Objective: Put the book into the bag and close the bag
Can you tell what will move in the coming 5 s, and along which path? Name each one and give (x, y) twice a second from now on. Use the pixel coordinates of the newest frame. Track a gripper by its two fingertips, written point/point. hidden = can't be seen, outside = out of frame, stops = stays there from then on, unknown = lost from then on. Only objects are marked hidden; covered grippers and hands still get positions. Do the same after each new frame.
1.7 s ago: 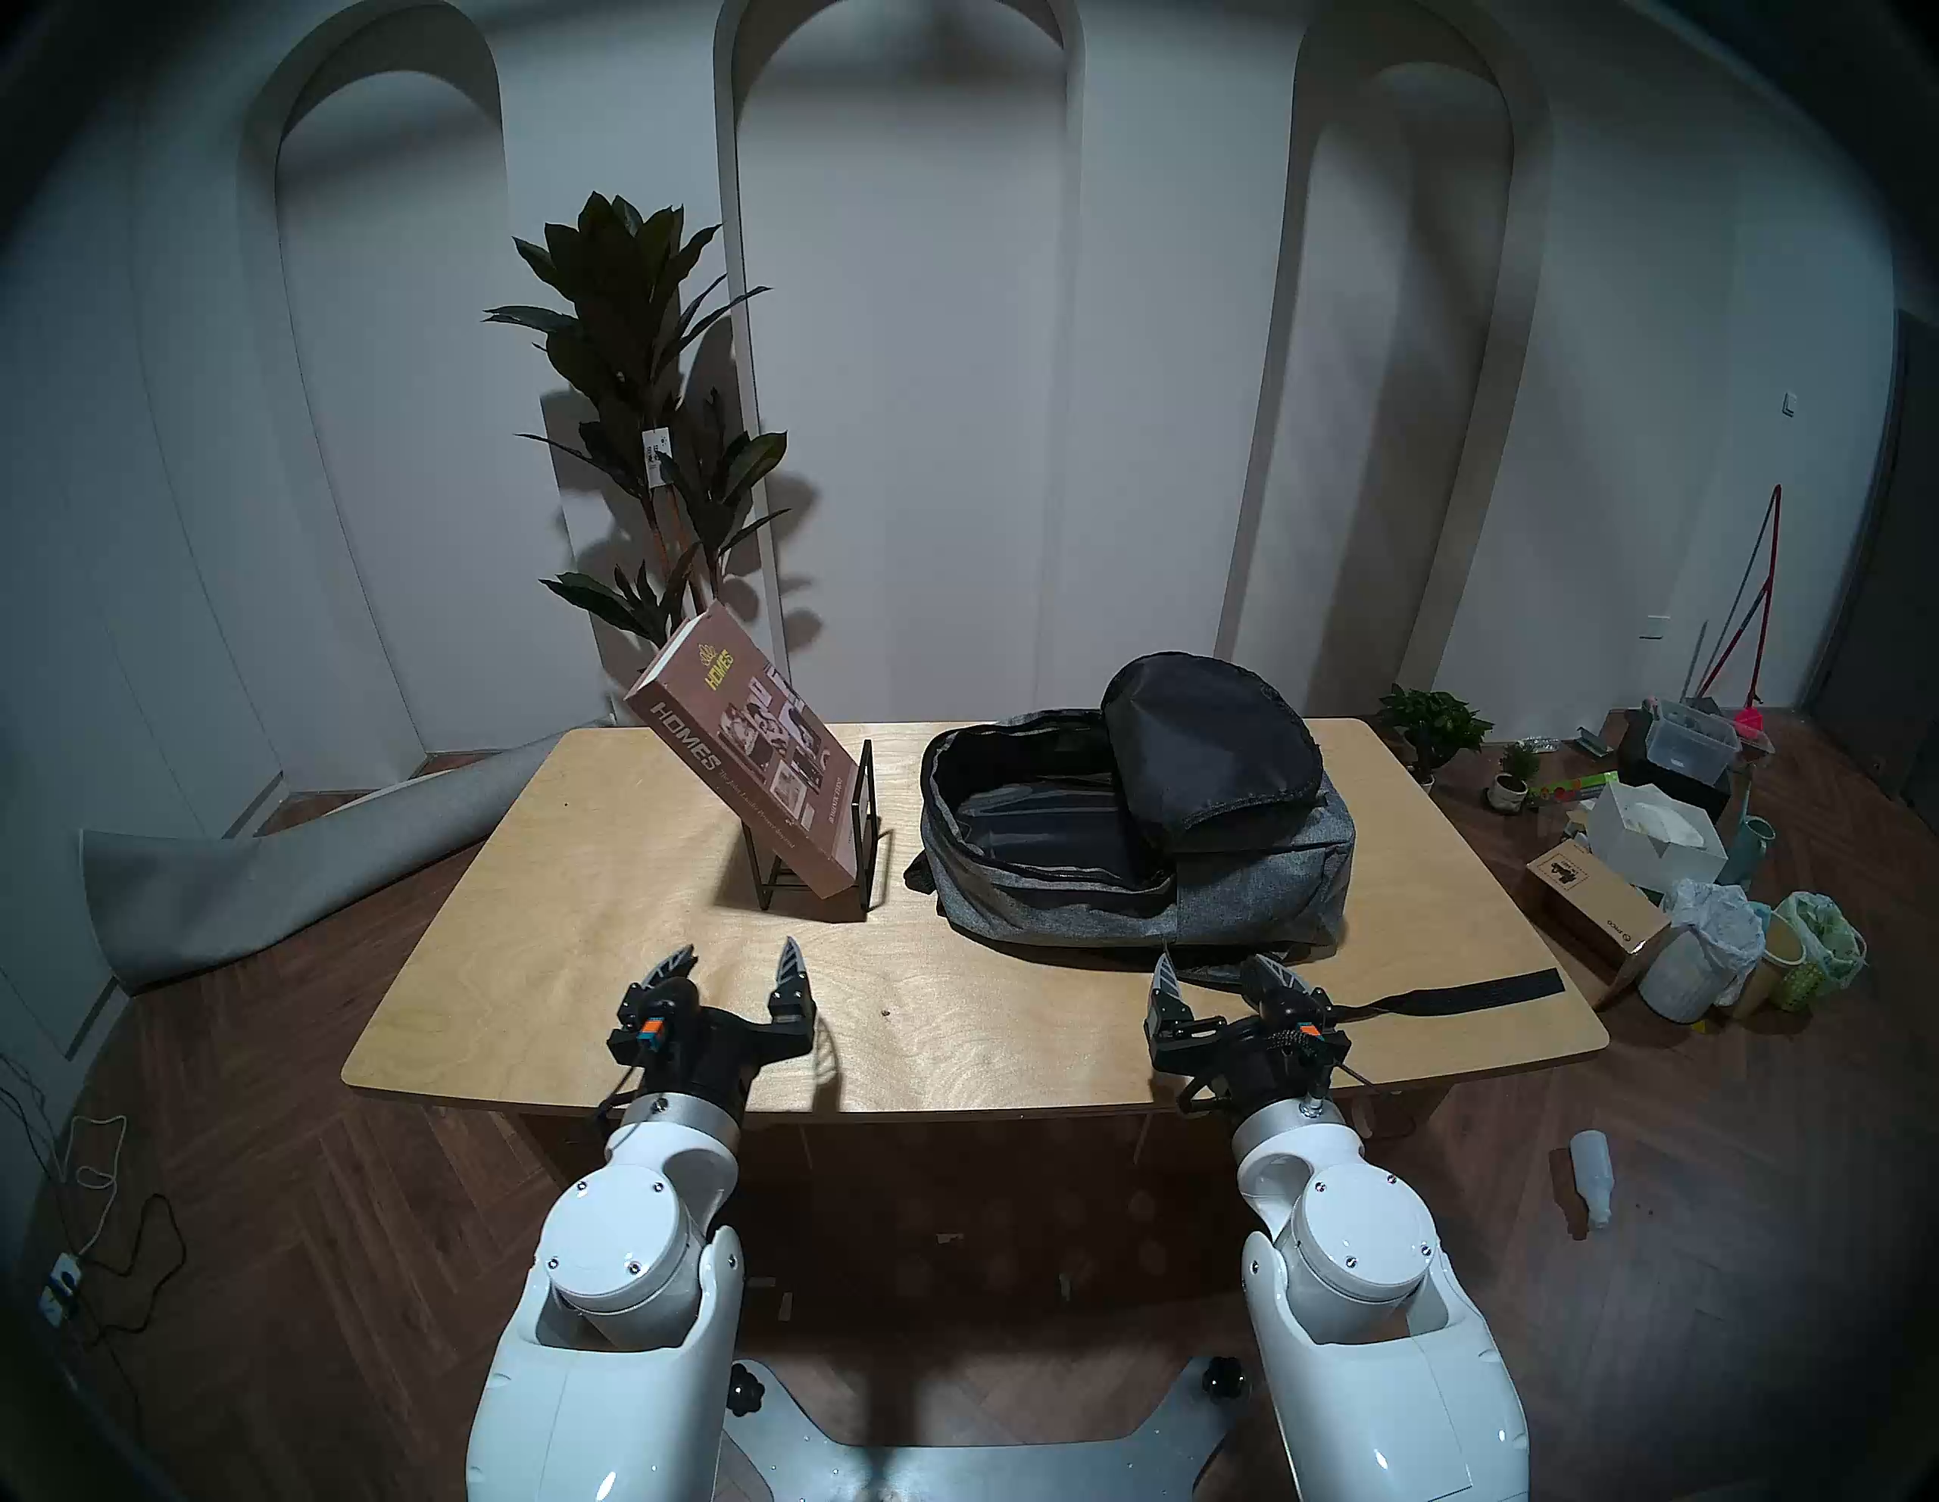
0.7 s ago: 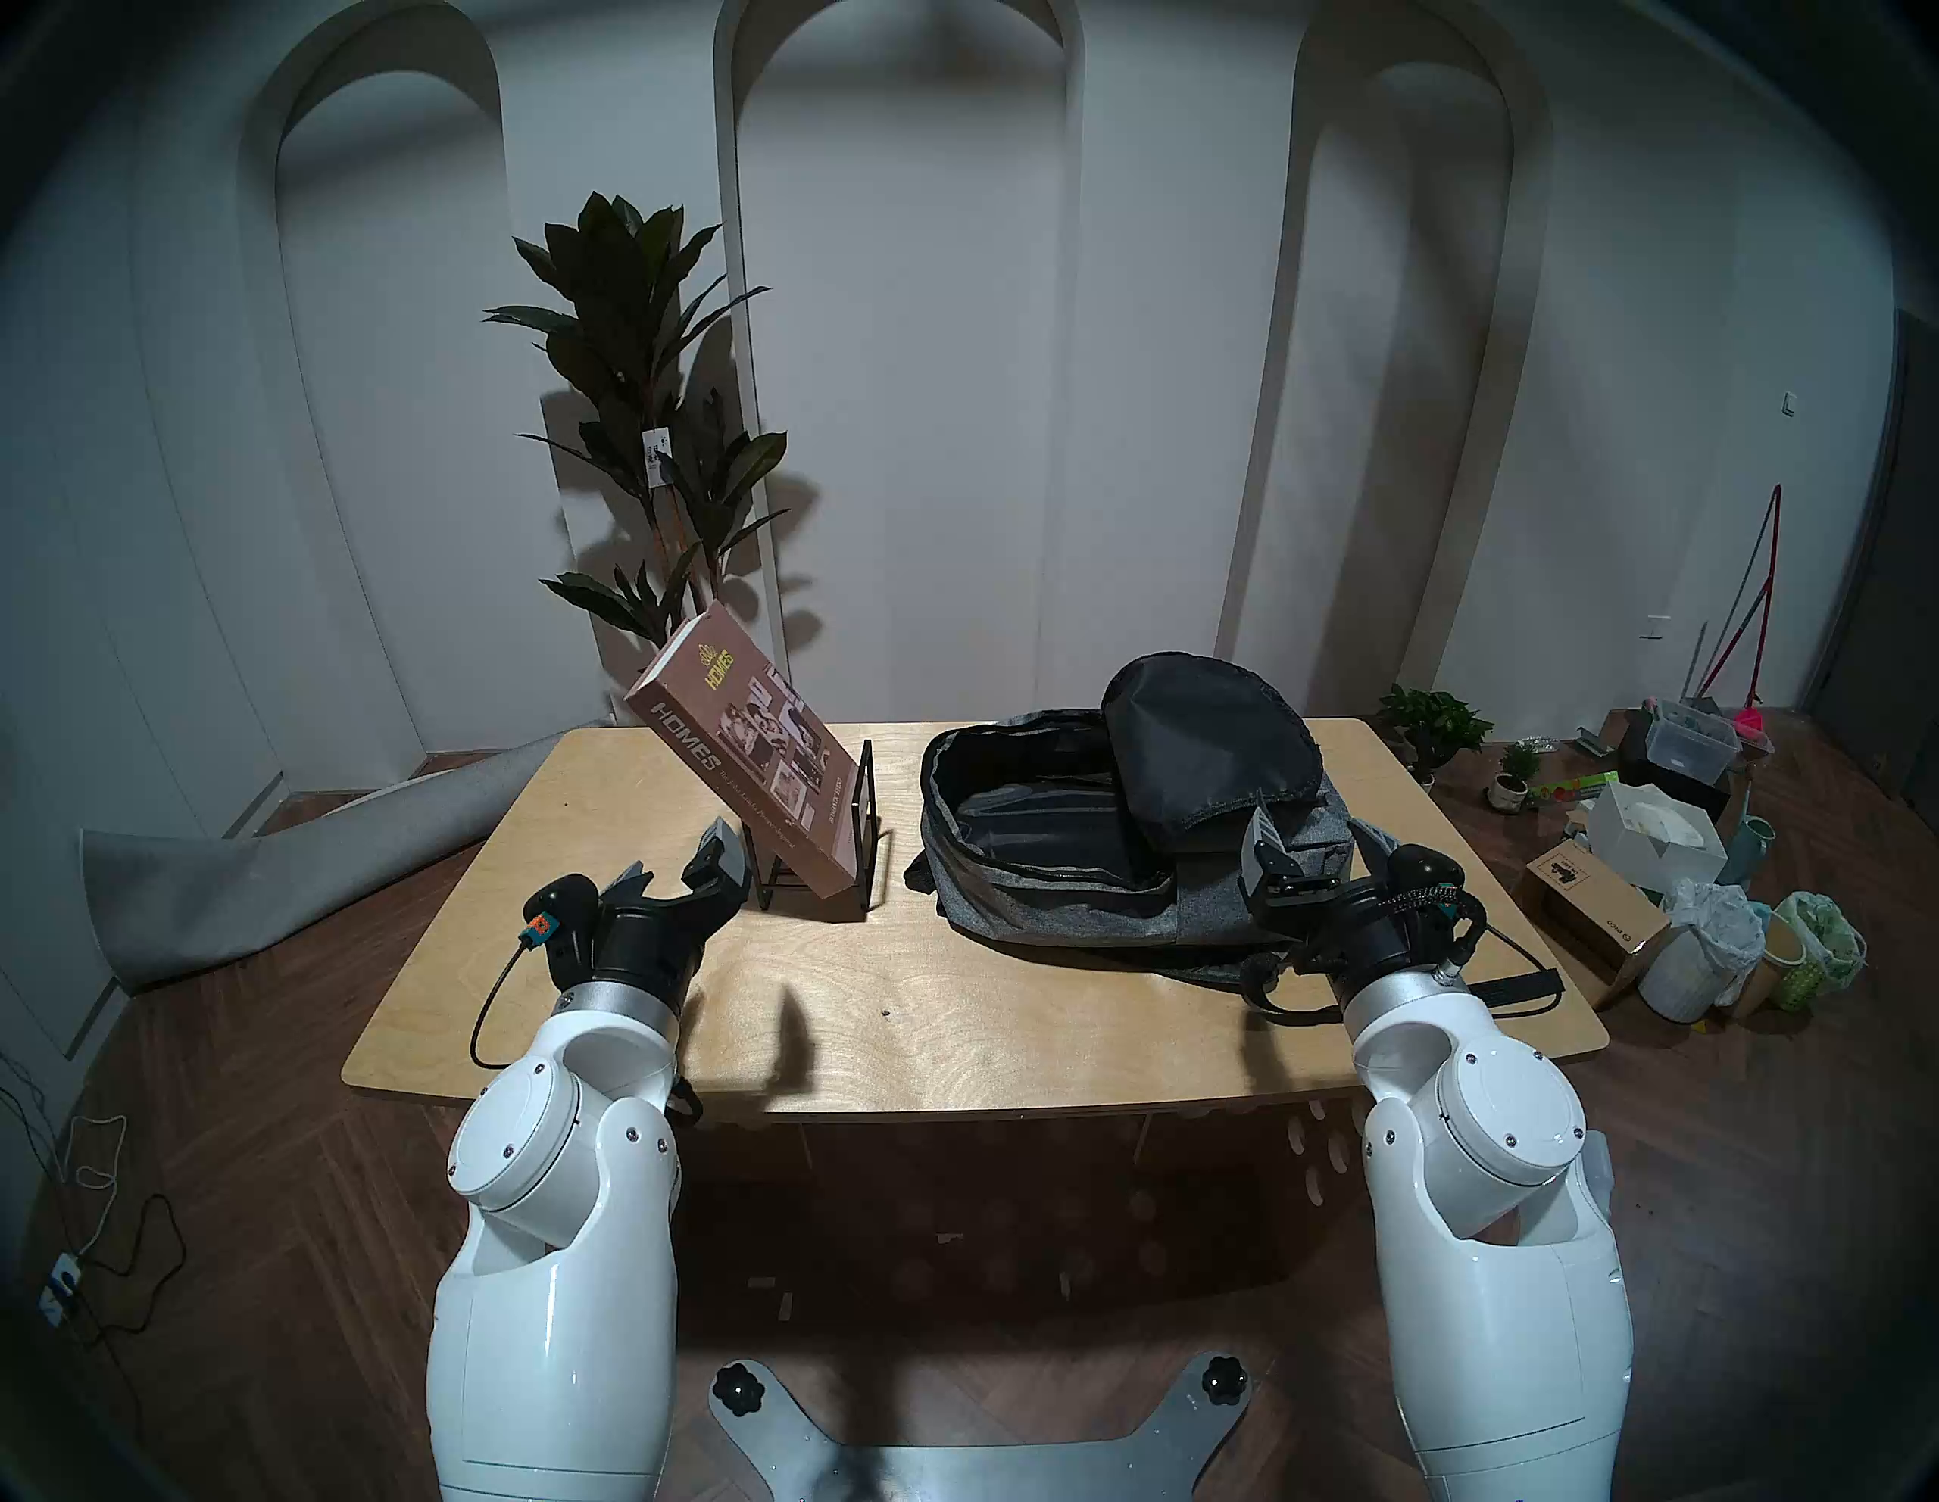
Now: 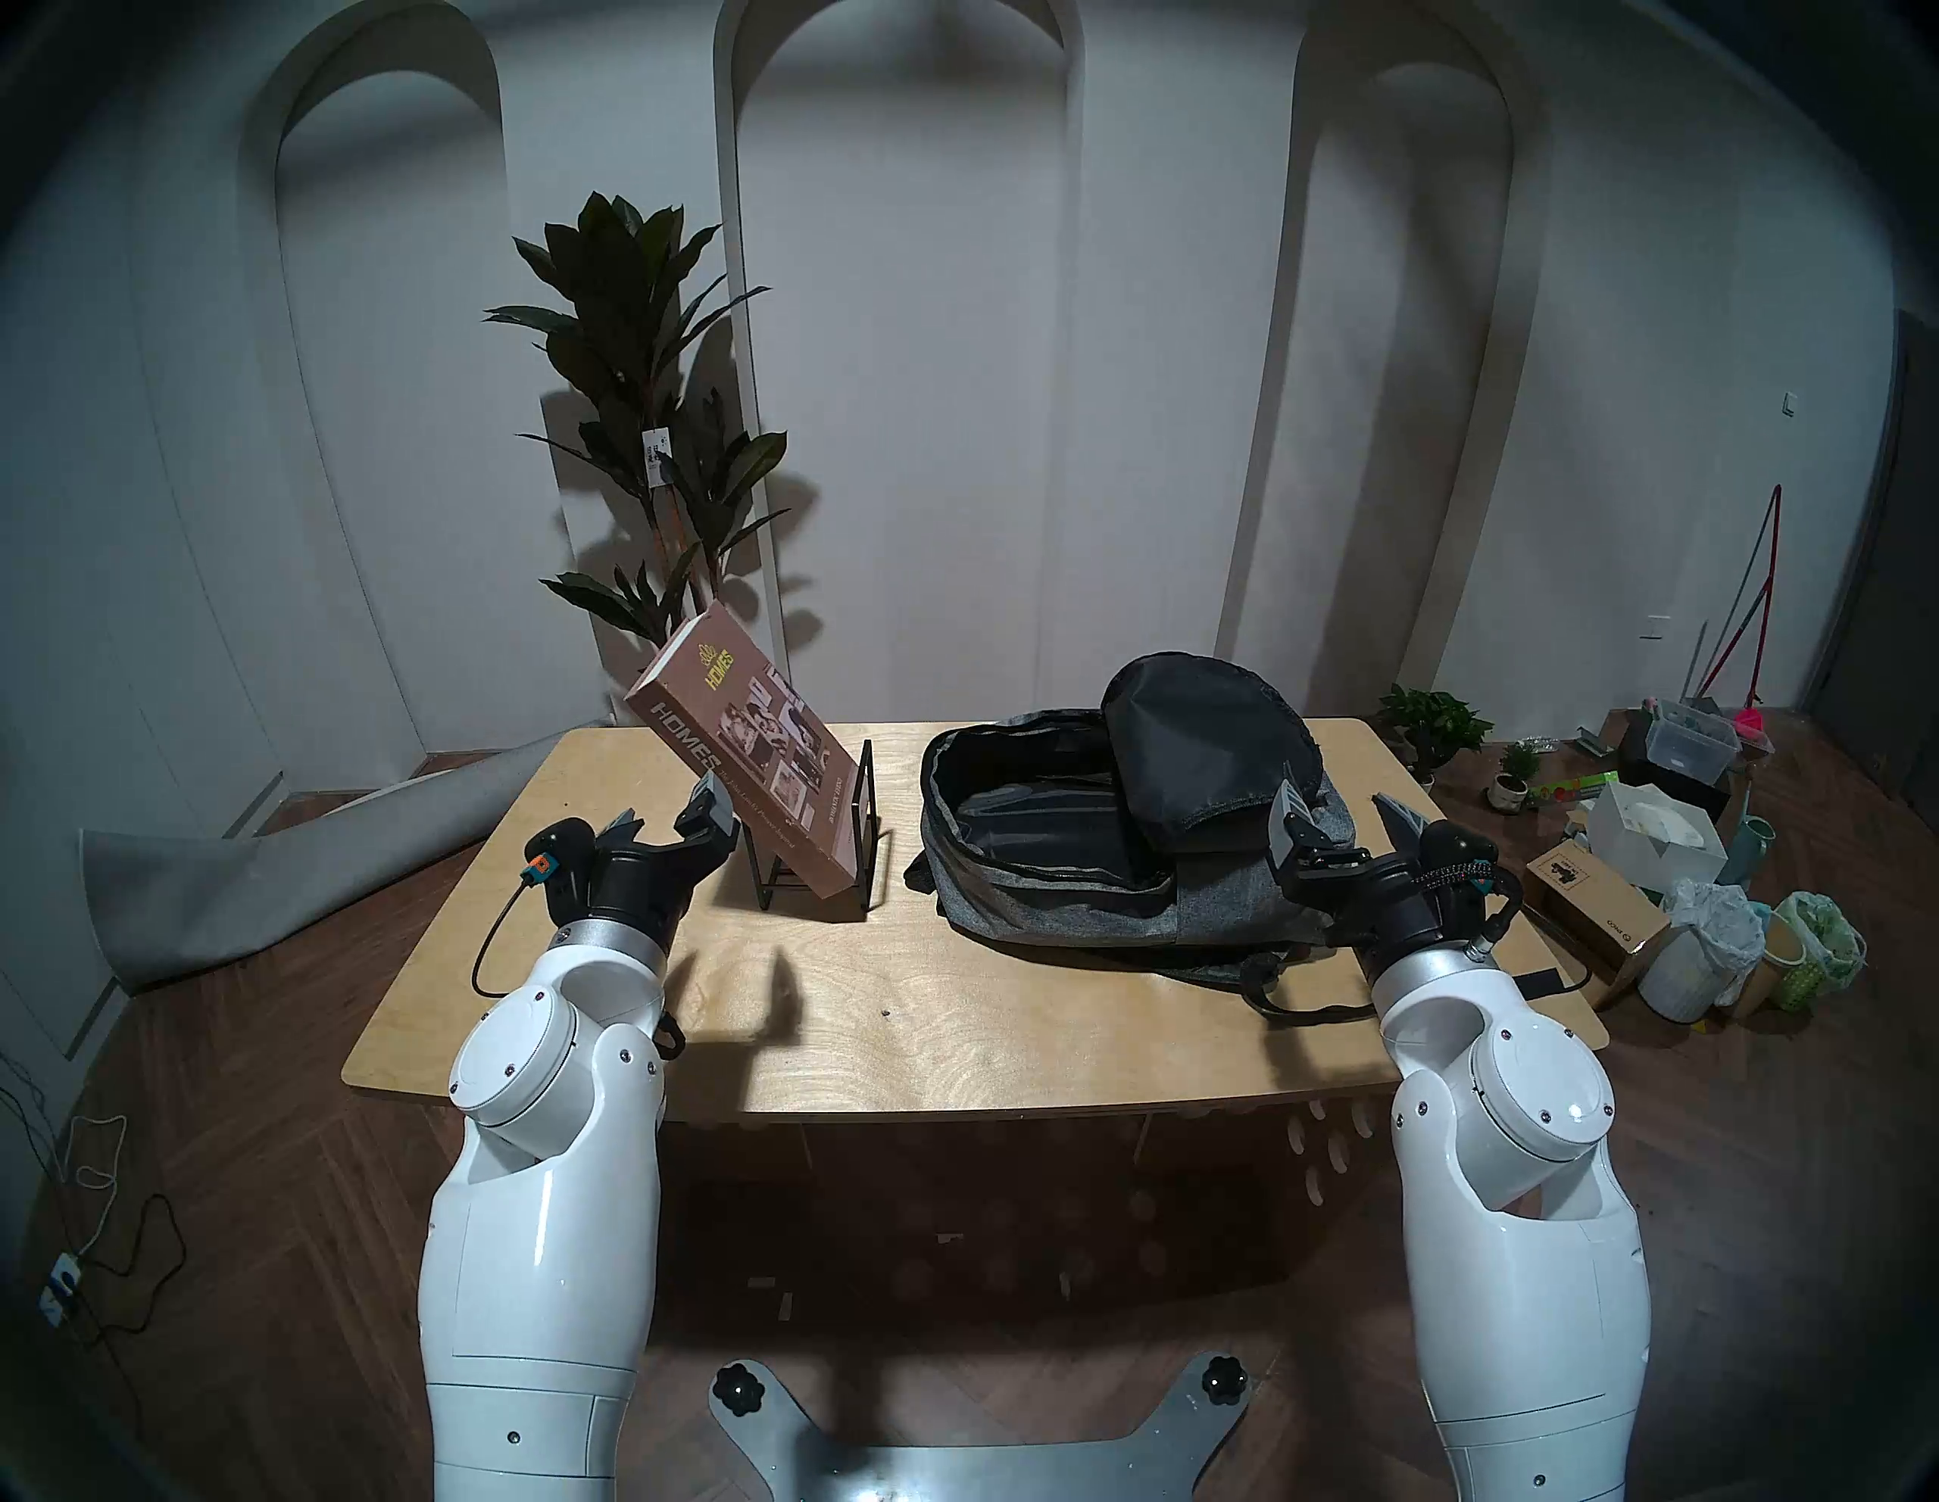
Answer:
brown book: (745, 751) (745, 751) (745, 751) (745, 751) (745, 751) (745, 751) (745, 751) (745, 746) (745, 743) (750, 735) (741, 707)
robot's left gripper: (625, 812)/(700, 776) (637, 769)/(711, 736) (630, 746)/(704, 716) (644, 747)/(717, 721) (640, 719)/(713, 693) (639, 716)/(712, 691) (638, 706)/(711, 682) (658, 698)/(697, 685) (666, 692)/(693, 681) (670, 681)/(697, 669) (667, 651)/(697, 640)

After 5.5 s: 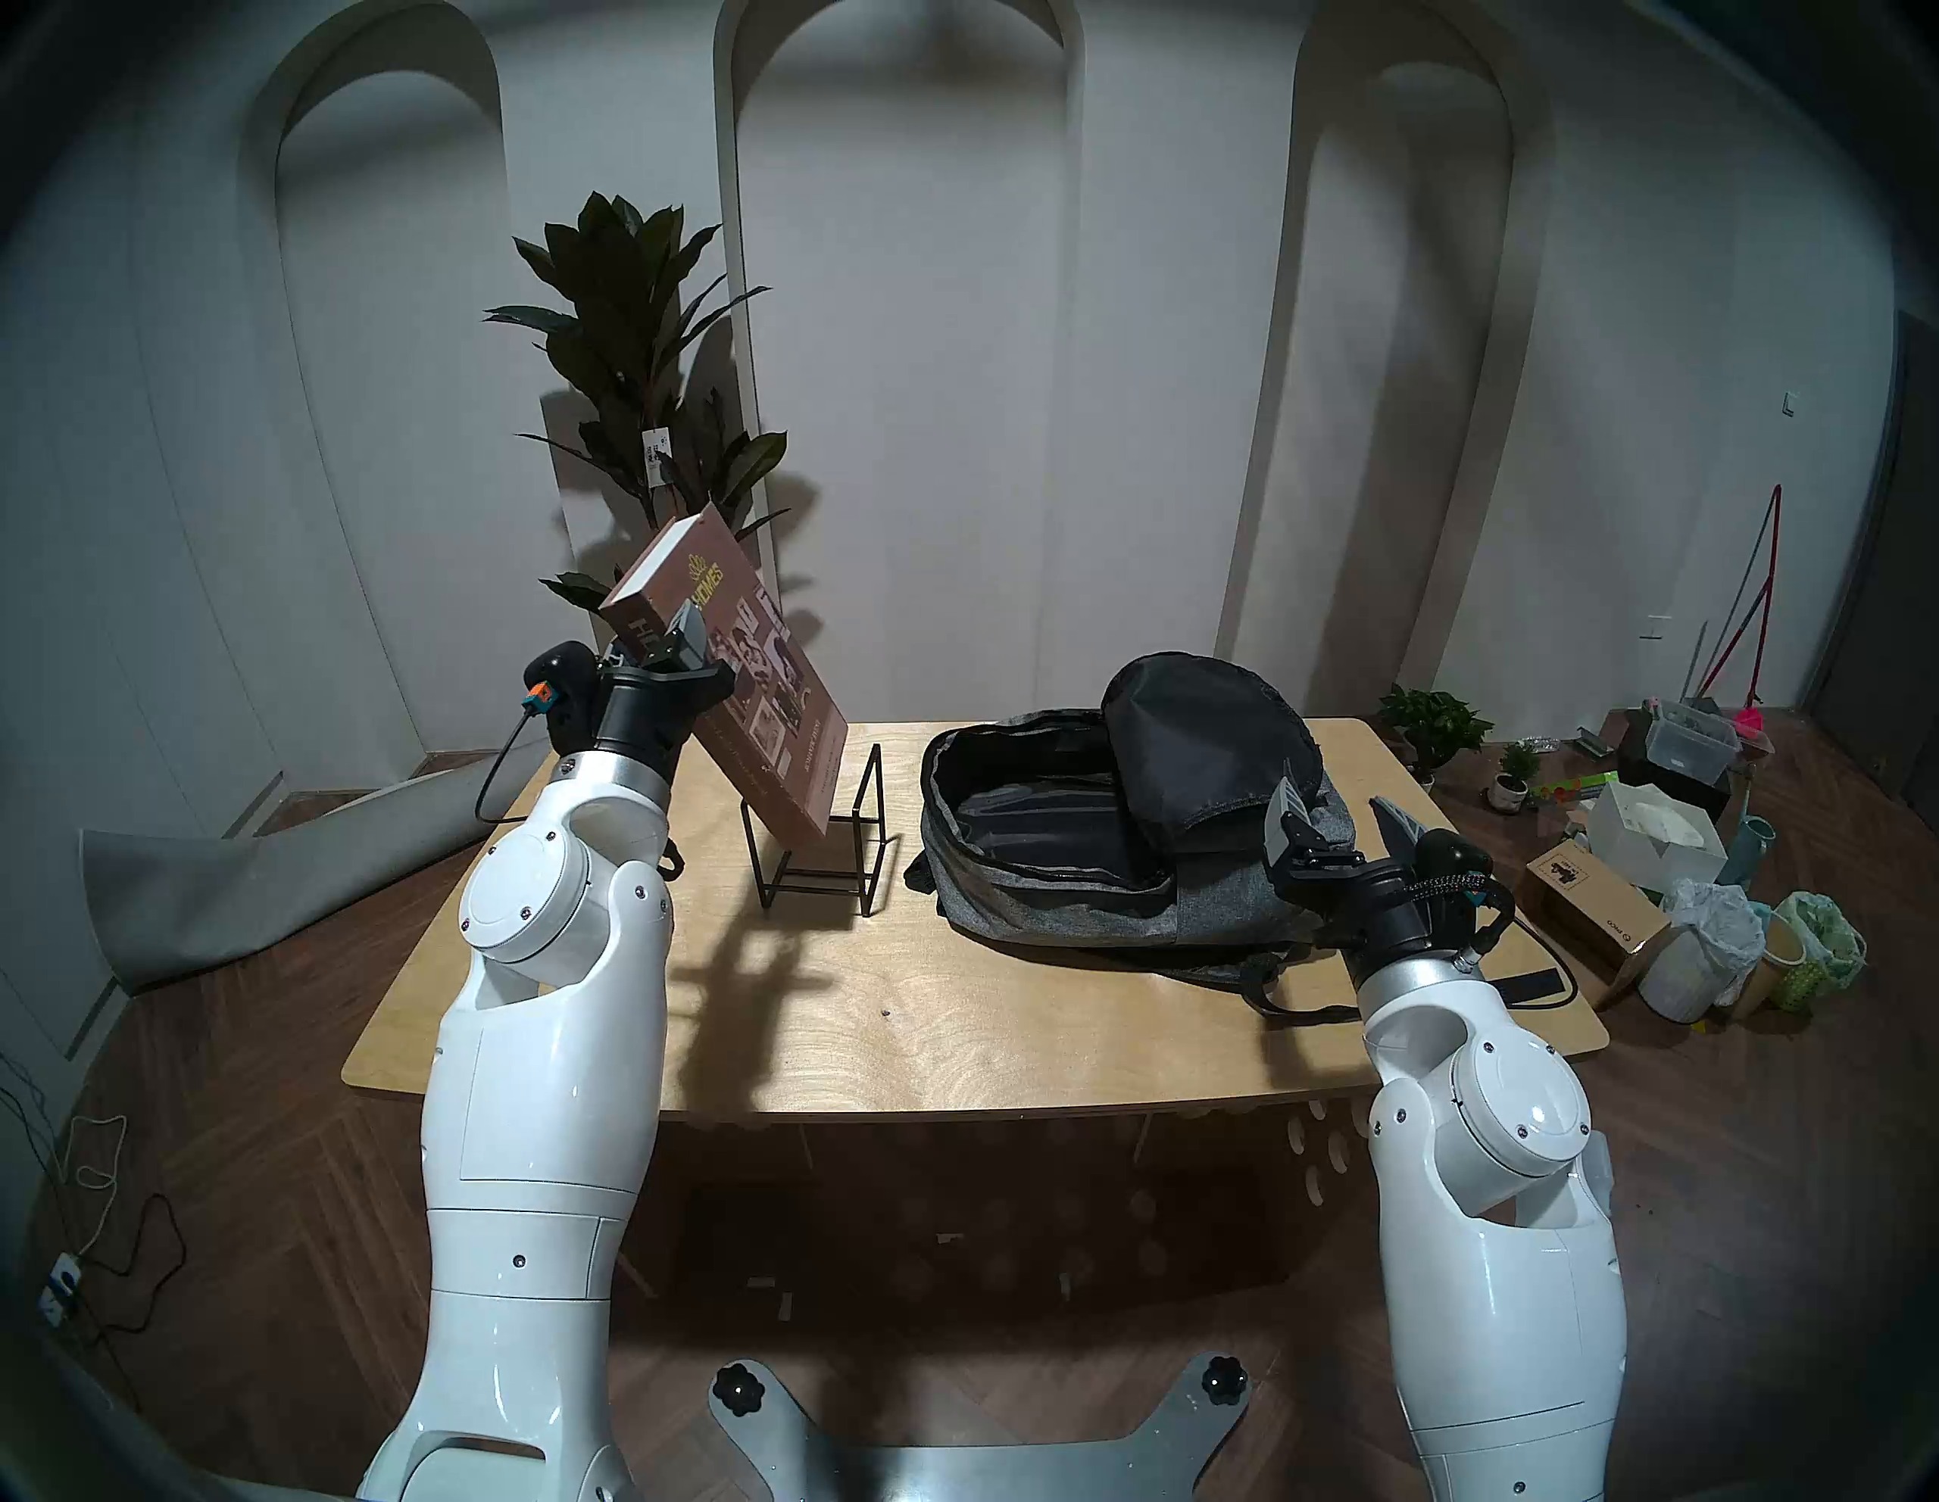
brown book: (727, 675) (697, 642) (772, 587) (873, 618) (908, 638) (943, 663) (980, 701) (1023, 725) (1035, 746) (1051, 766) (1059, 779)
robot's left gripper: (639, 612)/(671, 601) (605, 575)/(638, 560) (679, 516)/(710, 497) (781, 559)/(810, 539) (823, 593)/(850, 574) (860, 614)/(884, 592) (893, 651)/(919, 631) (941, 677)/(967, 657) (948, 701)/(972, 680) (971, 722)/(994, 700) (997, 758)/(1018, 737)
robot's right gripper: (1359, 794)/(1273, 778) (1399, 779)/(1311, 764) (1502, 775)/(1413, 761) (1572, 781)/(1482, 768) (1585, 779)/(1496, 766) (1577, 759)/(1488, 749) (1601, 748)/(1512, 737) (1625, 760)/(1537, 750) (1632, 759)/(1541, 753) (1642, 751)/(1550, 745) (1608, 727)/(1516, 733)

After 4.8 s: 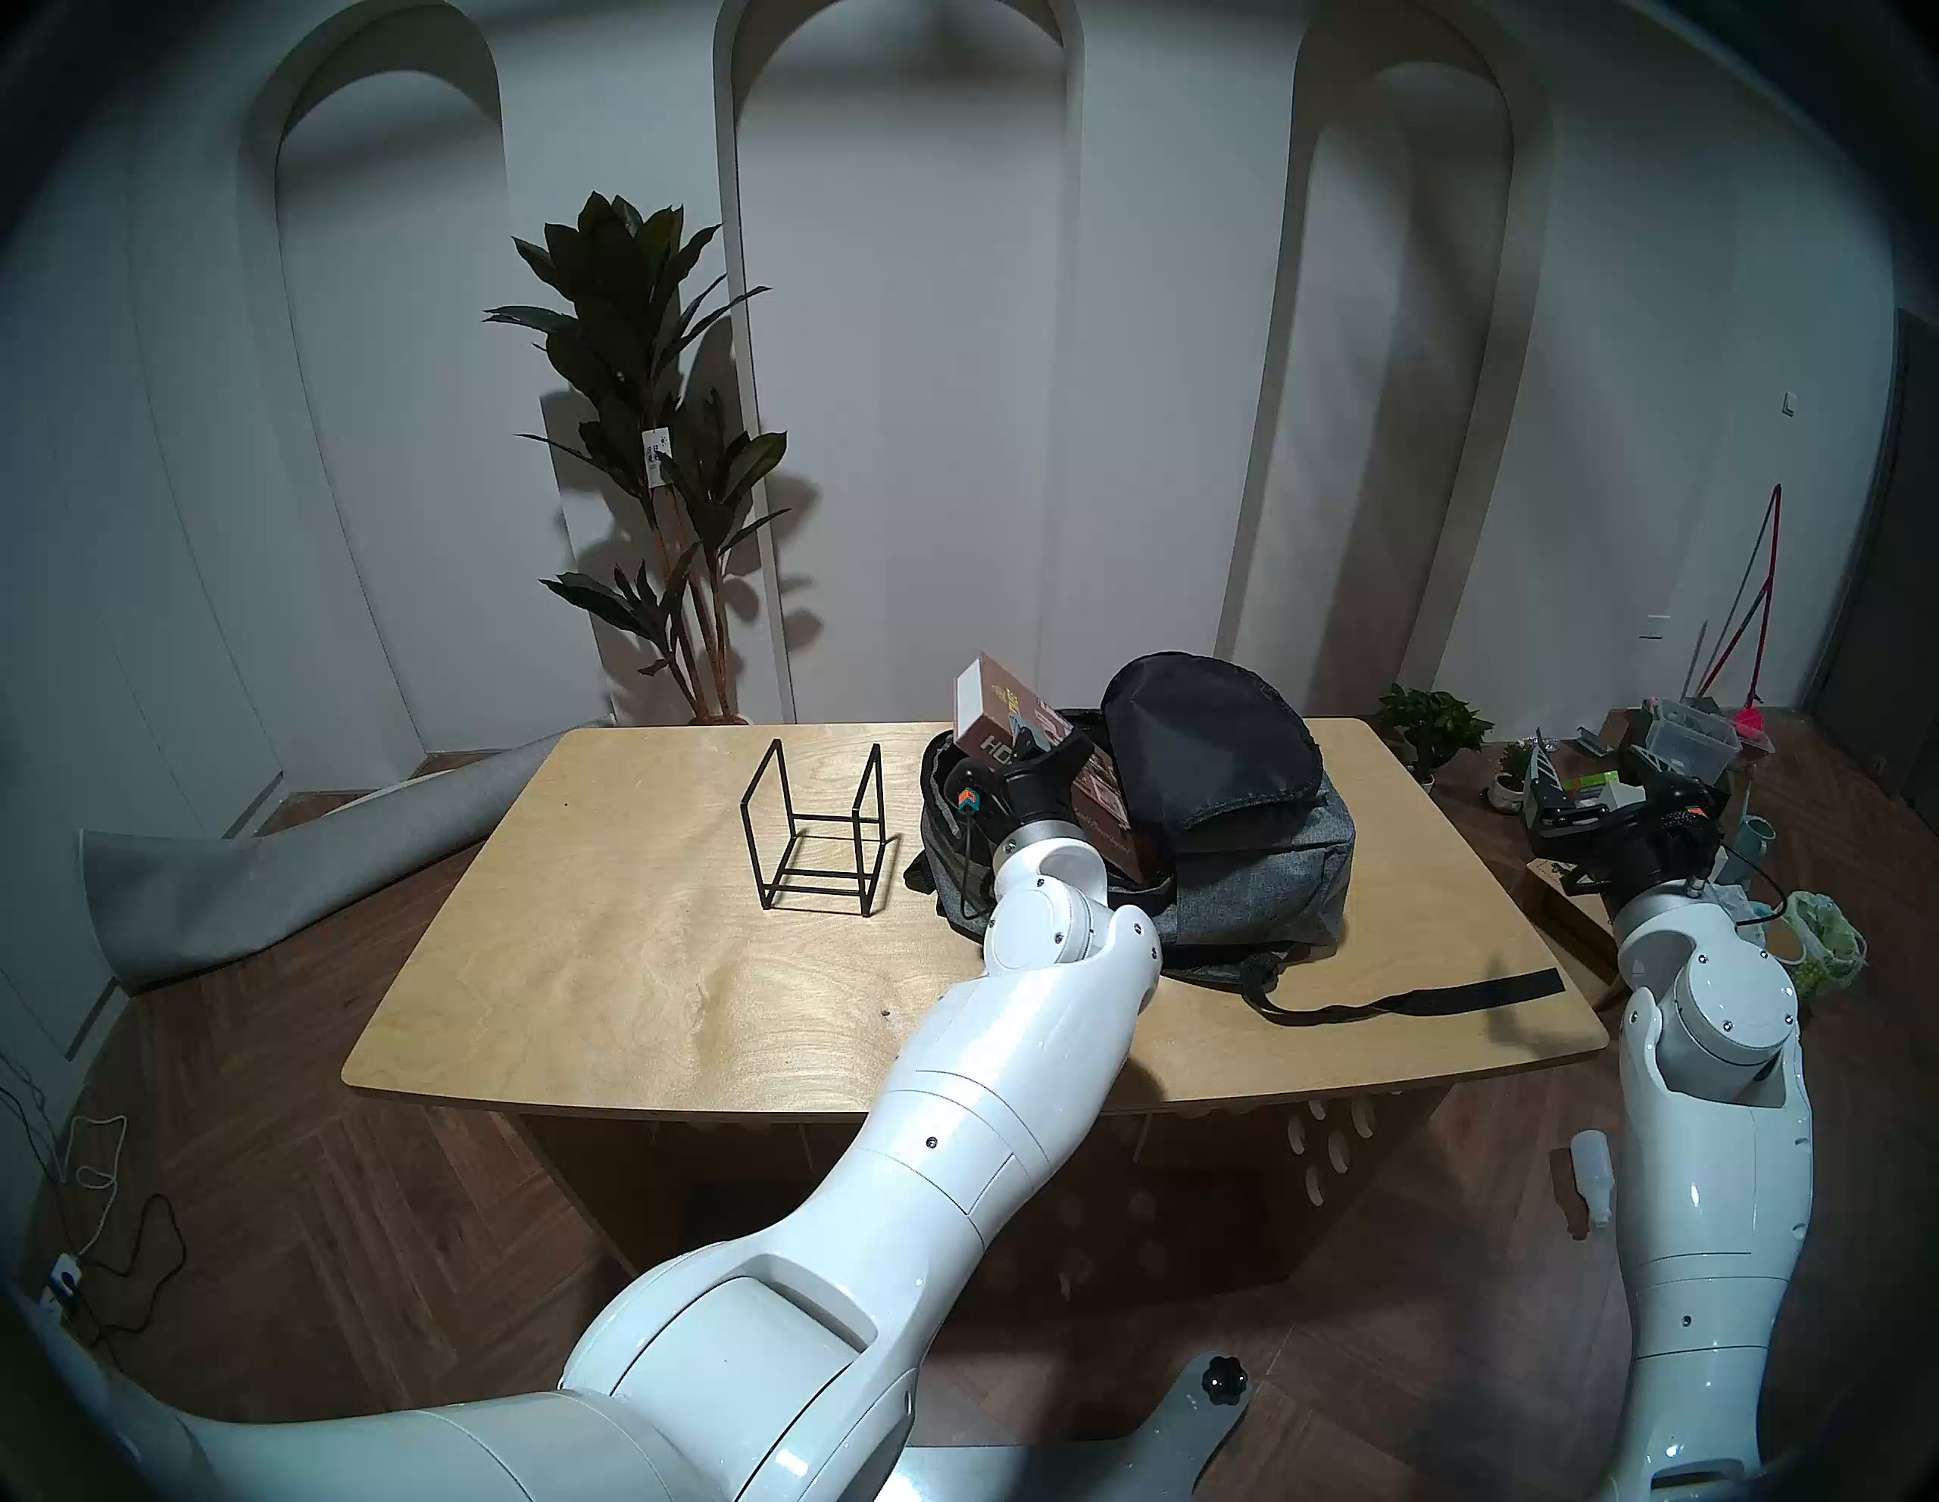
robot's left gripper: (981, 743)/(1003, 721) (999, 759)/(1019, 737) (1009, 763)/(1029, 741) (1028, 775)/(1049, 753) (1011, 810)/(1078, 761) (1025, 783)/(1107, 756) (1078, 803)/(1162, 798) (1051, 772)/(1132, 778) (1018, 742)/(1100, 747) (978, 710)/(1062, 715) (951, 713)/(1031, 725)
robot's right gripper: (1617, 738)/(1524, 741) (1616, 712)/(1522, 721) (1615, 699)/(1520, 709) (1603, 700)/(1509, 710) (1609, 720)/(1514, 726) (1614, 736)/(1520, 738) (1645, 745)/(1551, 743) (1635, 754)/(1543, 751) (1615, 746)/(1524, 742) (1601, 751)/(1511, 745) (1584, 753)/(1495, 746)

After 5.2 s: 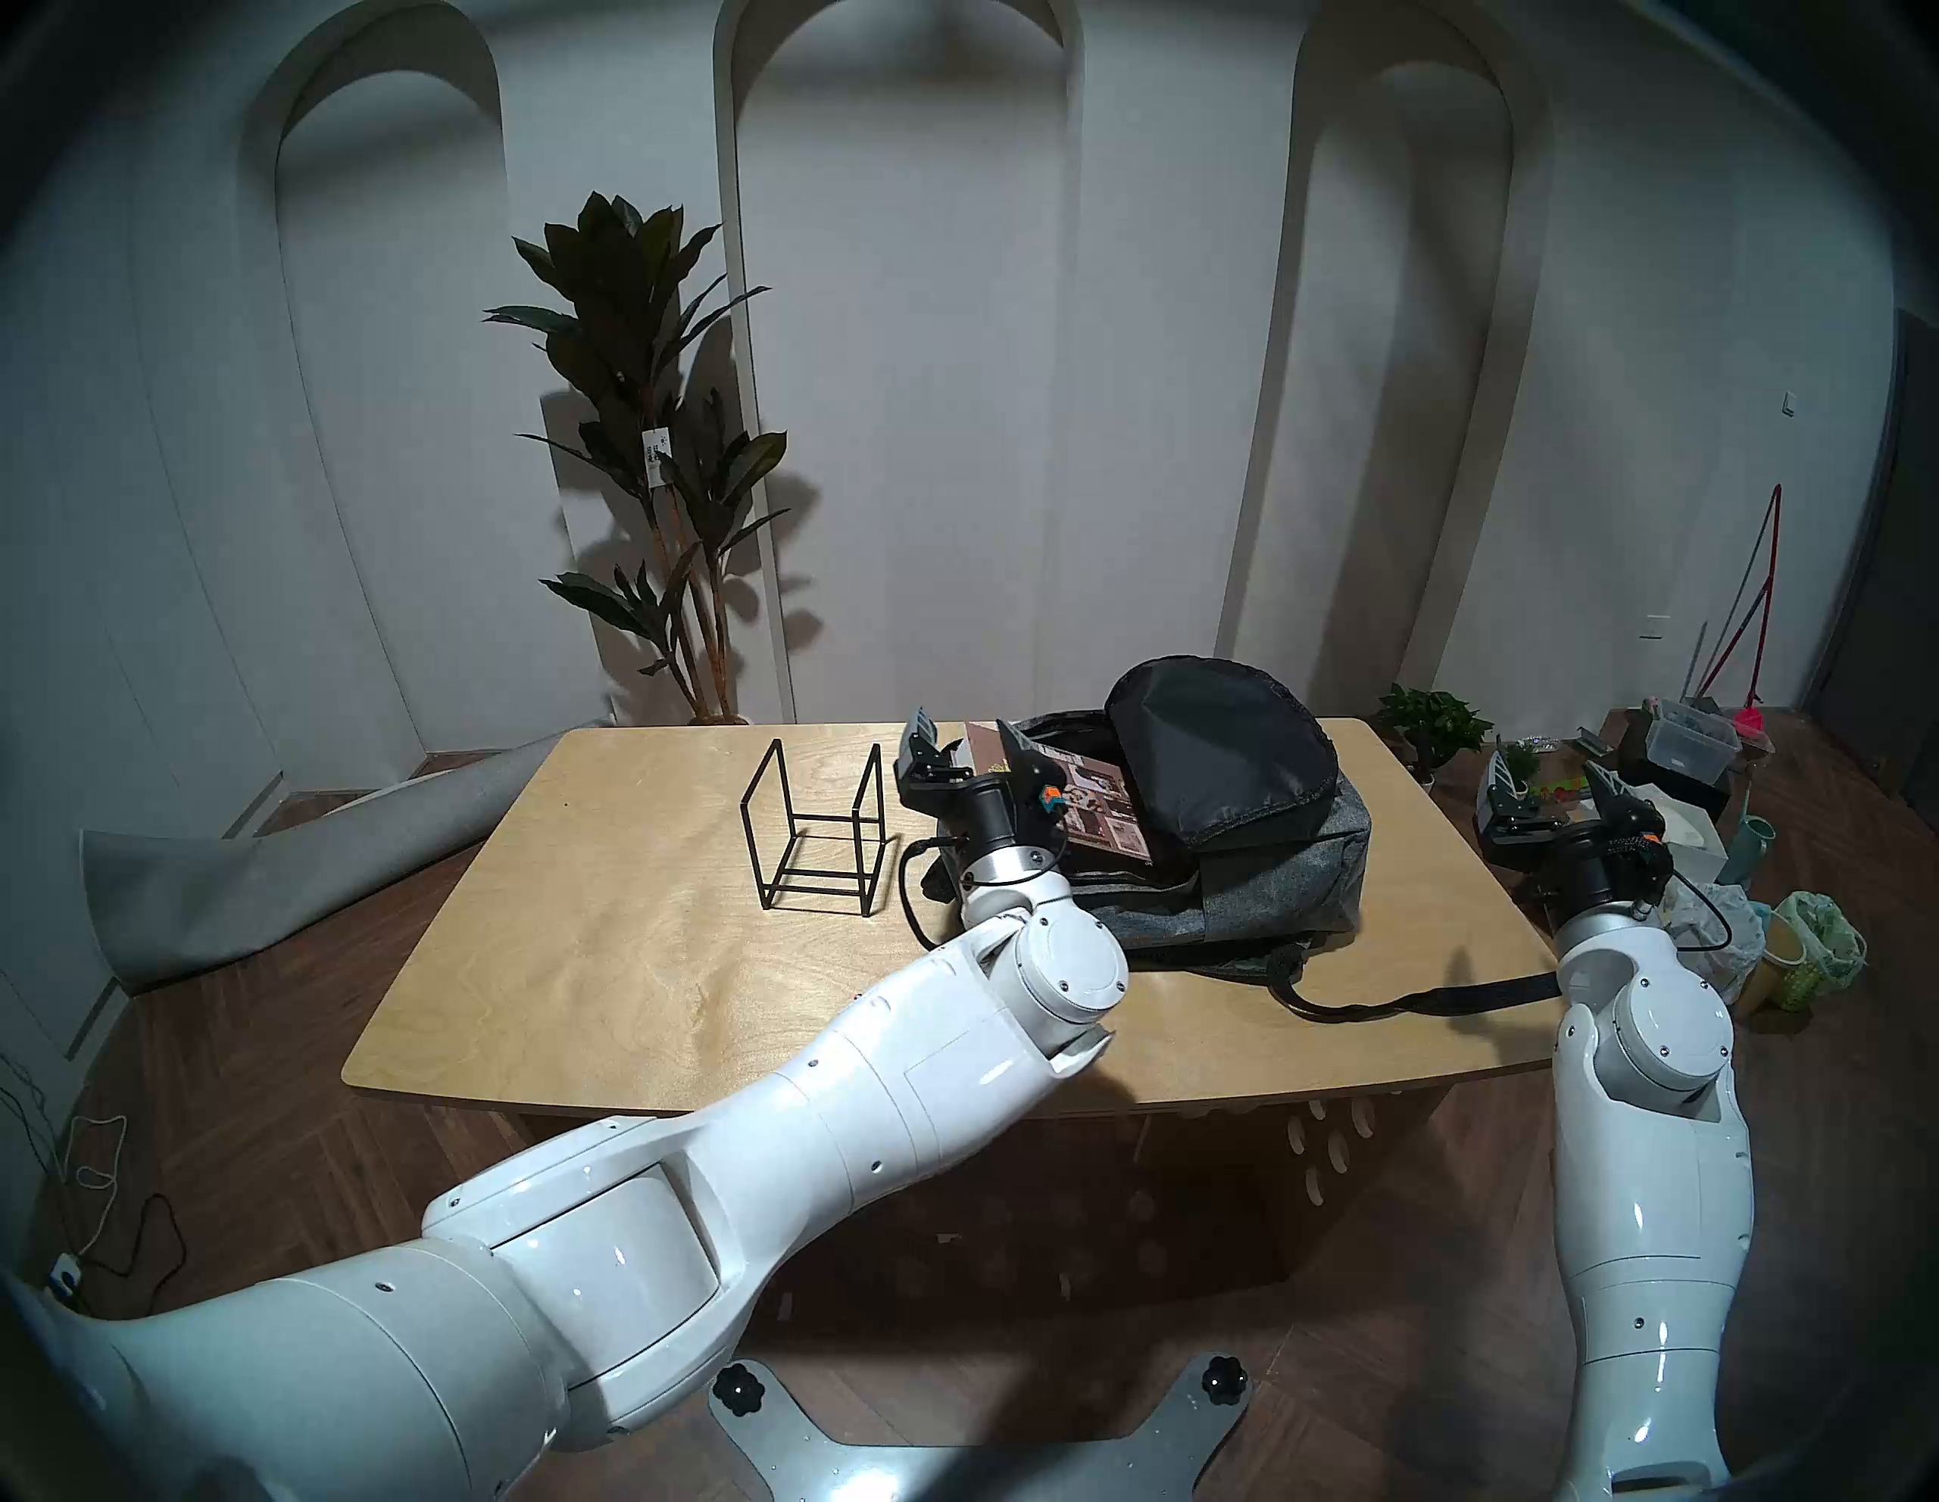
robot's left gripper: (913, 705)/(989, 722) (866, 686)/(936, 715) (864, 684)/(934, 718) (910, 678)/(980, 713) (920, 672)/(992, 704) (899, 663)/(972, 697) (881, 688)/(951, 723) (916, 695)/(986, 730) (911, 647)/(990, 671) (783, 608)/(872, 611) (682, 629)/(772, 620)
robot's right gripper: (1571, 755)/(1483, 748) (1540, 748)/(1451, 740) (1529, 739)/(1438, 731) (1541, 736)/(1449, 728) (1553, 743)/(1460, 734) (1526, 742)/(1435, 735) (1519, 734)/(1426, 727) (1535, 737)/(1441, 729) (1531, 756)/(1439, 746) (1477, 744)/(1391, 731) (1442, 732)/(1362, 713)

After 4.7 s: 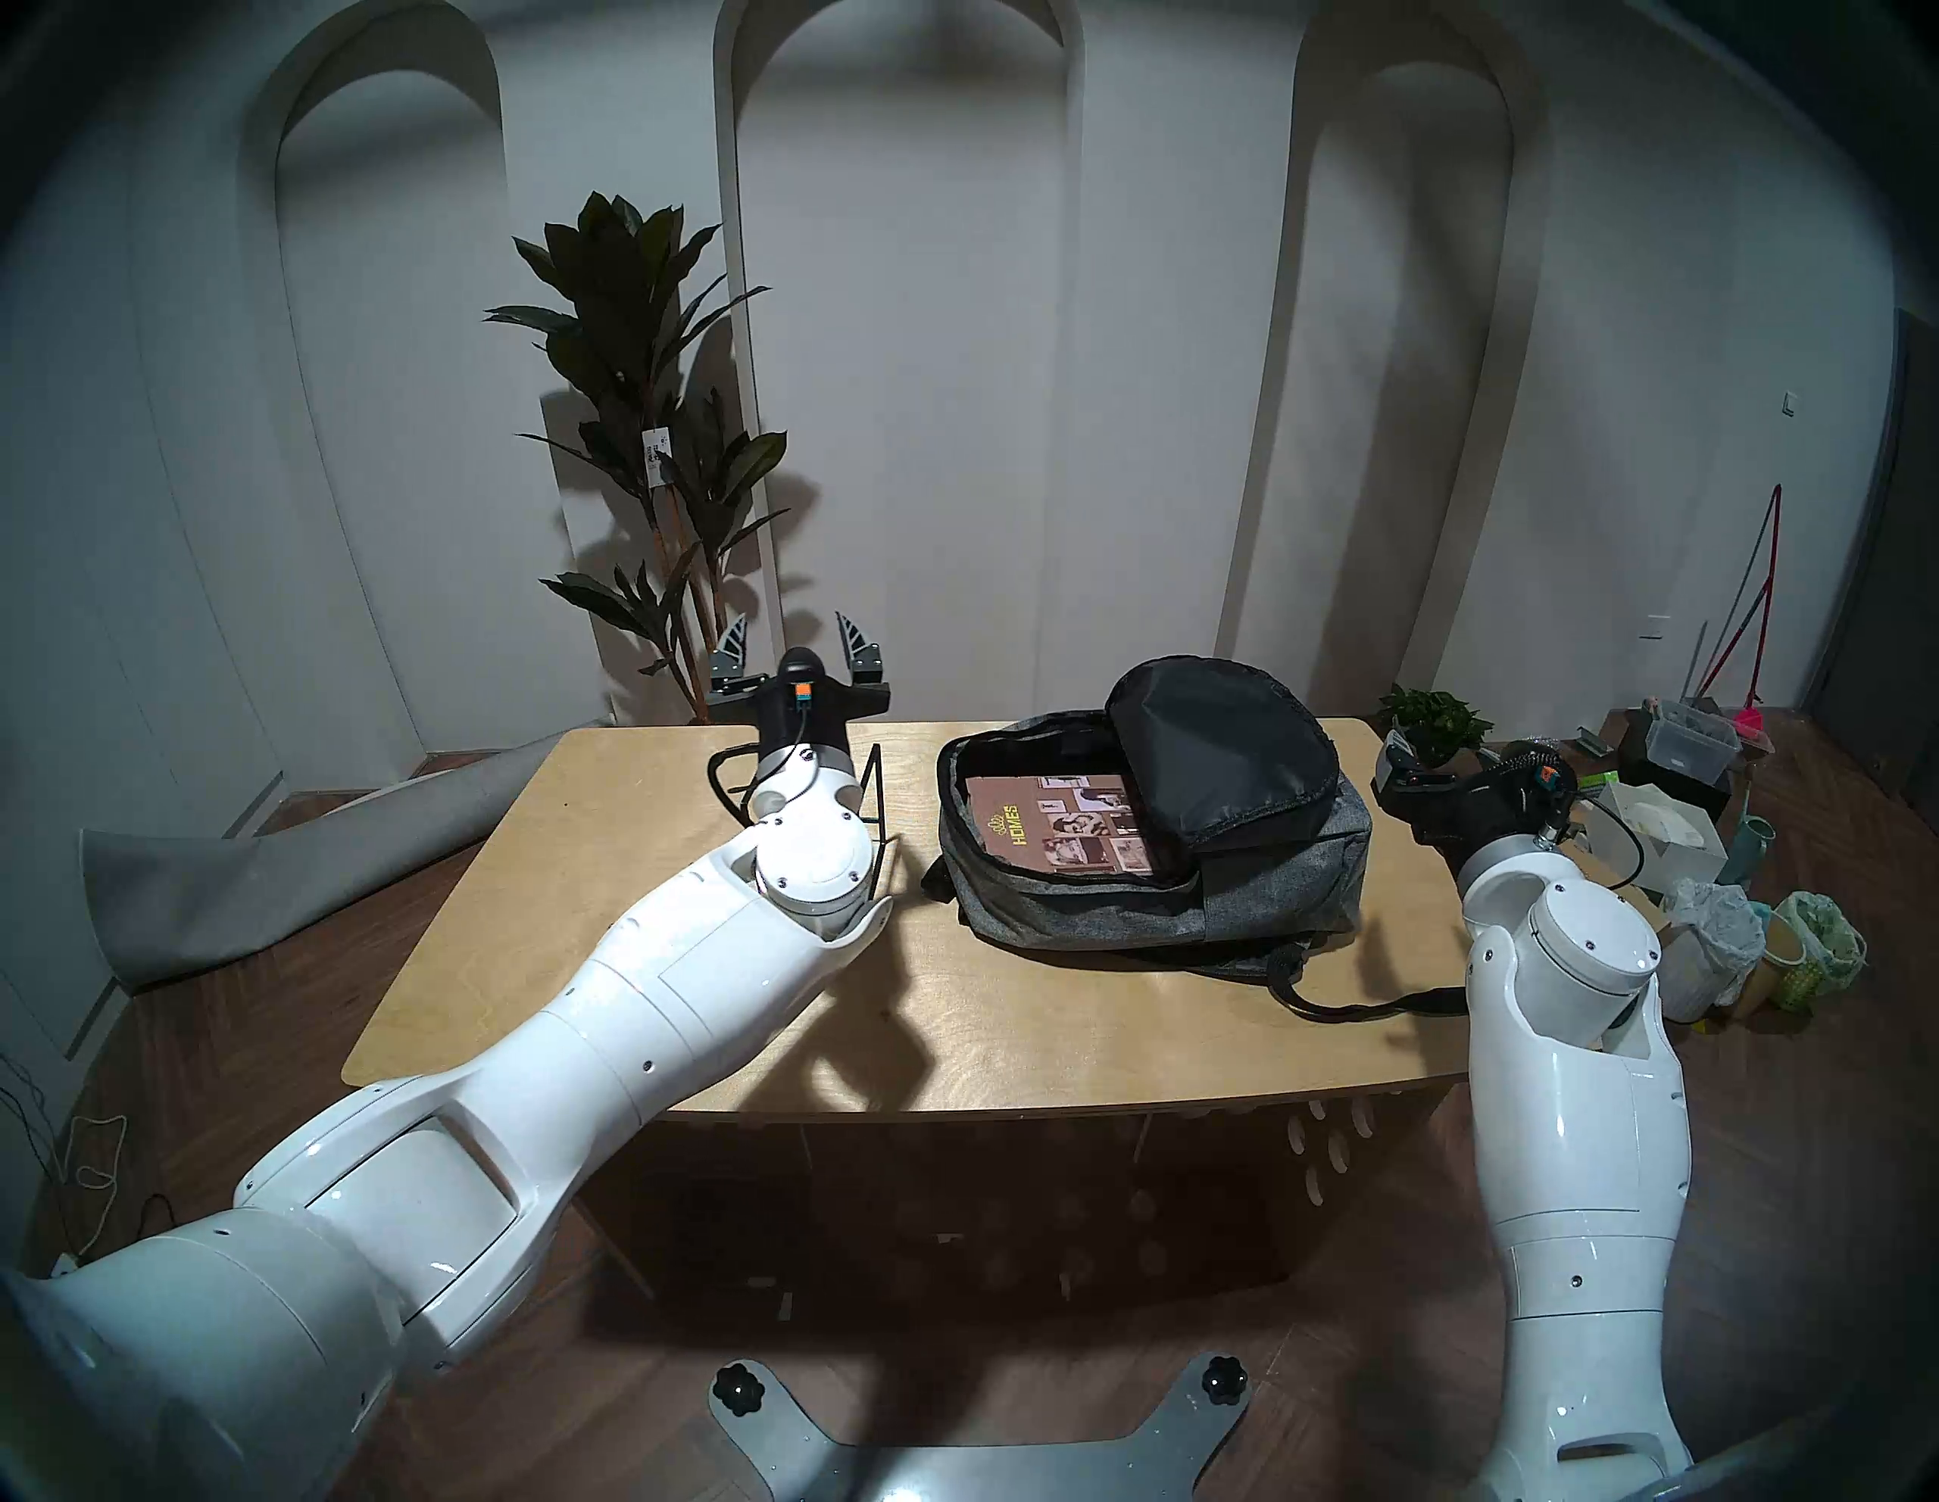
robot's left gripper: (733, 618)/(822, 614) (669, 633)/(761, 622) (686, 648)/(779, 638) (736, 679)/(830, 675) (752, 729)/(845, 728) (737, 746)/(831, 745) (728, 759)/(821, 757) (725, 767)/(817, 764) (715, 765)/(807, 759) (696, 769)/(789, 762) (667, 775)/(761, 766)
robot's right gripper: (1463, 744)/(1379, 728) (1428, 736)/(1350, 715) (1435, 773)/(1364, 741) (1435, 746)/(1376, 701) (1372, 718)/(1324, 668) (1359, 722)/(1312, 669) (1338, 755)/(1290, 702) (1324, 759)/(1276, 705) (1304, 746)/(1255, 693) (1272, 730)/(1224, 676) (1209, 716)/(1158, 664)

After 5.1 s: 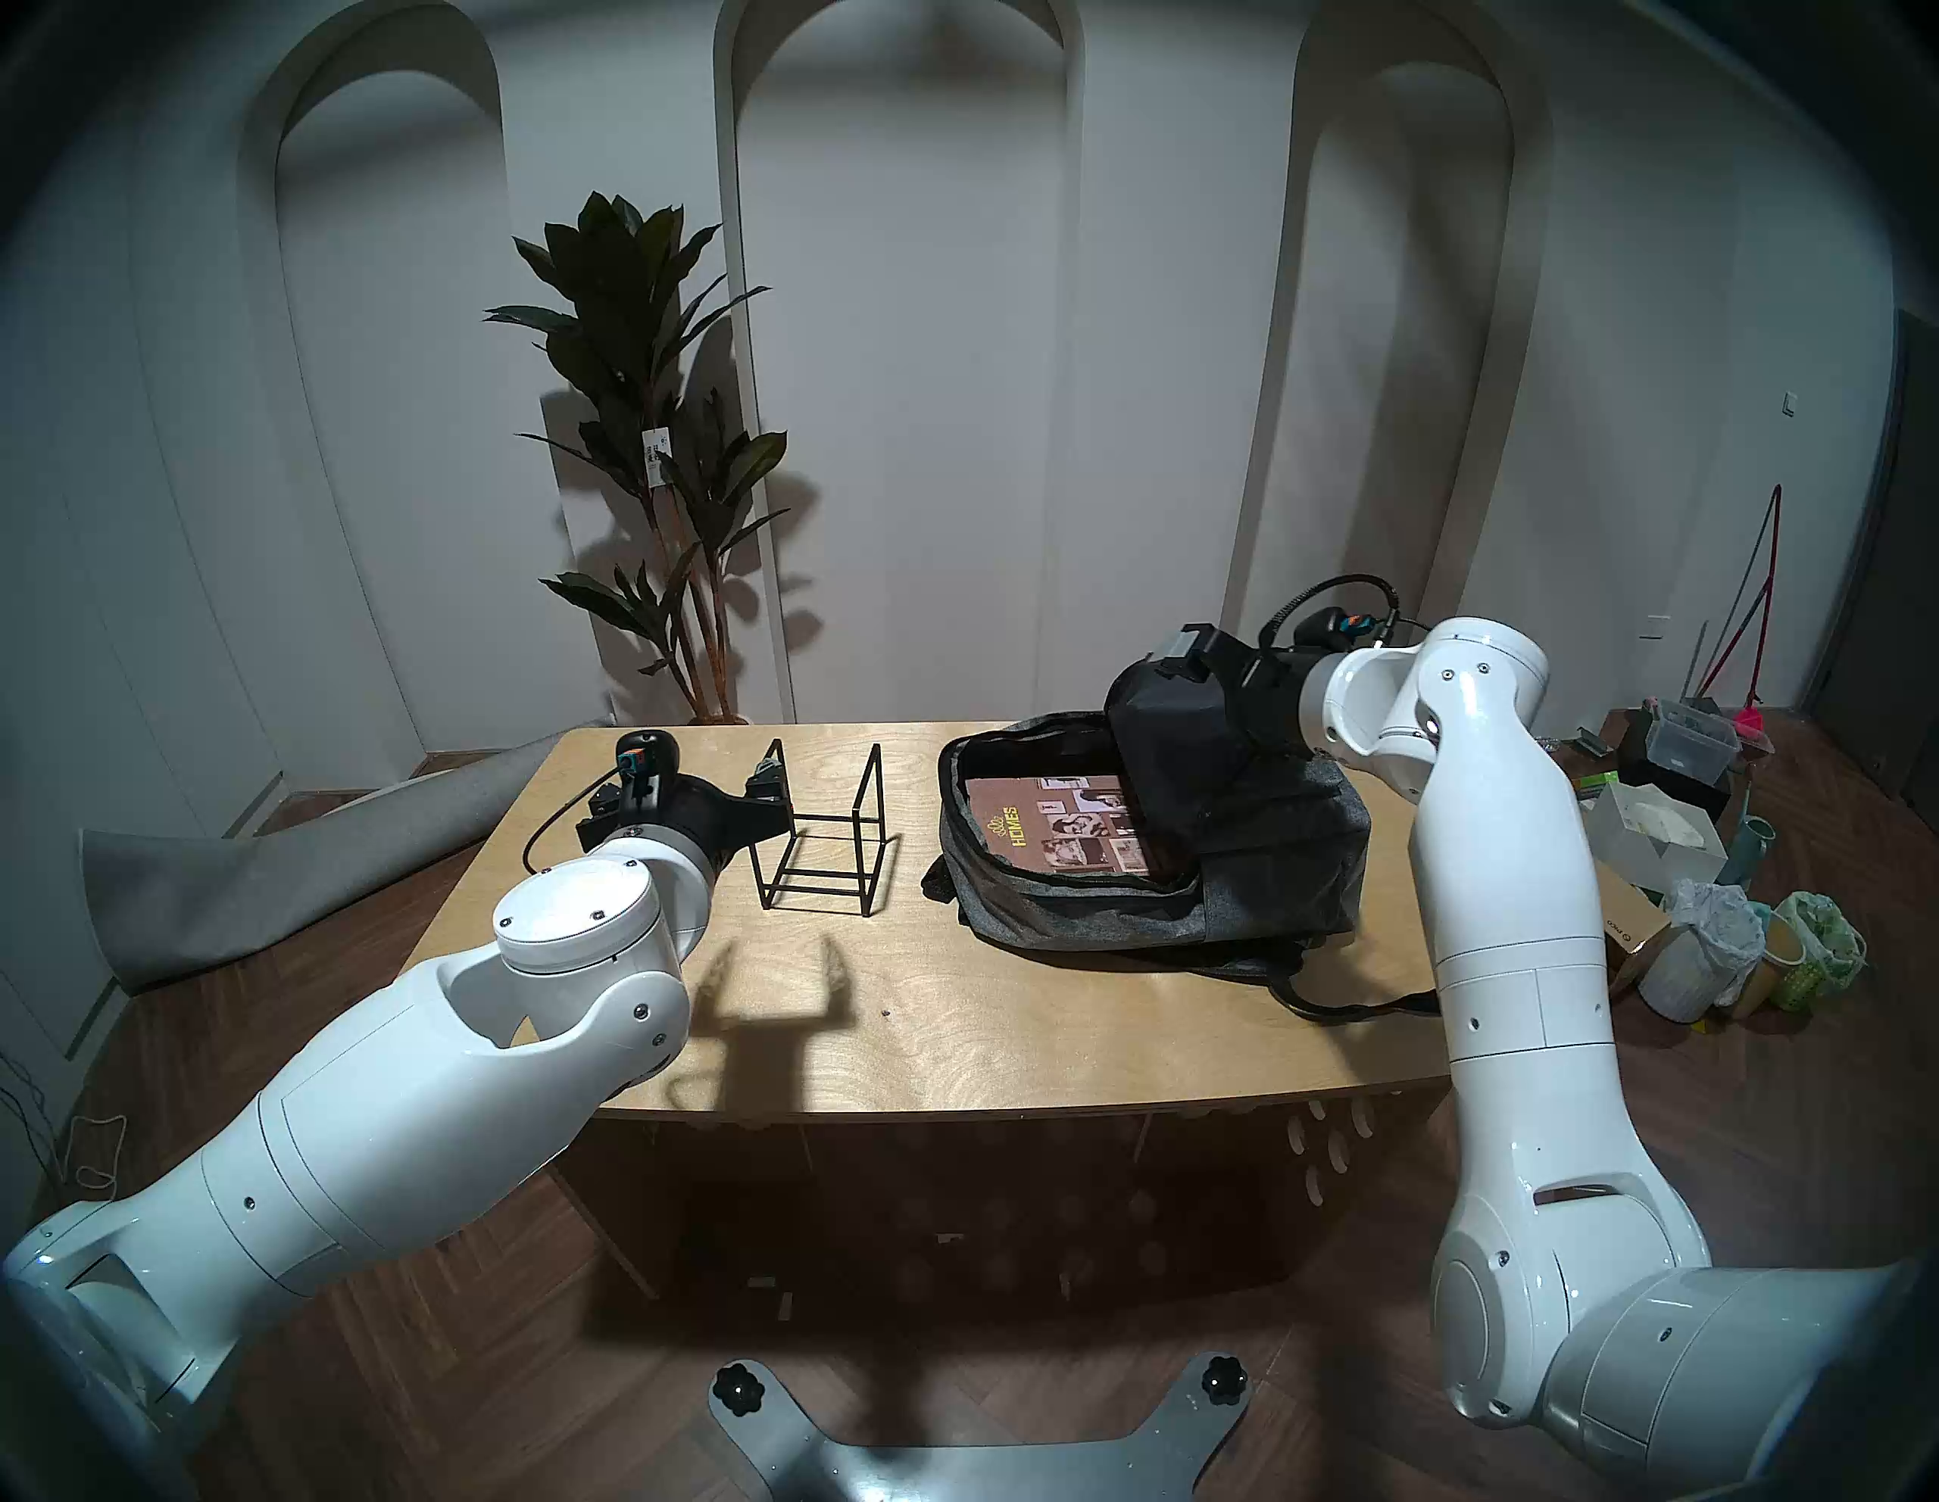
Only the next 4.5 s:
robot's left gripper: (660, 775)/(754, 764) (618, 774)/(711, 758) (576, 775)/(667, 754) (568, 705)/(661, 691) (539, 645)/(636, 640) (523, 656)/(617, 651) (560, 666)/(652, 665) (625, 659)/(715, 675) (612, 643)/(702, 658) (609, 650)/(697, 661)
robot's right gripper: (1189, 713)/(1136, 662) (1089, 694)/(1032, 653) (1005, 723)/(935, 688) (1043, 657)/(968, 627) (1123, 686)/(1045, 664) (1132, 682)/(1052, 665) (1158, 667)/(1083, 649) (1138, 650)/(1067, 639) stops

